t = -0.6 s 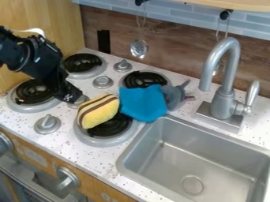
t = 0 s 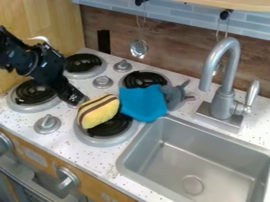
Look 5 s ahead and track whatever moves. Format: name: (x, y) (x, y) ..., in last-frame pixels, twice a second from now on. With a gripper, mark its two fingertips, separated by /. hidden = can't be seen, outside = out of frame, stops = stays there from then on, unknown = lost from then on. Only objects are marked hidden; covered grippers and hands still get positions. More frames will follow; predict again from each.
yellow plush toy with brown stripes: (98, 111) (100, 110) (102, 109) (104, 108) (104, 108) (104, 107) (104, 107) (104, 107) (101, 104) (101, 99) (99, 76)
black robot gripper: (77, 106)/(86, 98) (82, 110)/(90, 102) (87, 113)/(94, 105) (91, 117)/(98, 109) (88, 110)/(94, 102) (83, 95)/(89, 87) (82, 86)/(89, 77) (90, 112)/(98, 103) (88, 122)/(95, 113) (85, 116)/(92, 108) (83, 94)/(89, 84)

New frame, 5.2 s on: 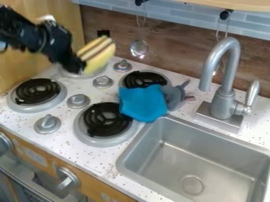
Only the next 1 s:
yellow plush toy with brown stripes: (95, 56) (89, 61) (83, 67)
black robot gripper: (80, 74)/(86, 65) (76, 77)/(82, 68) (72, 81)/(79, 72)

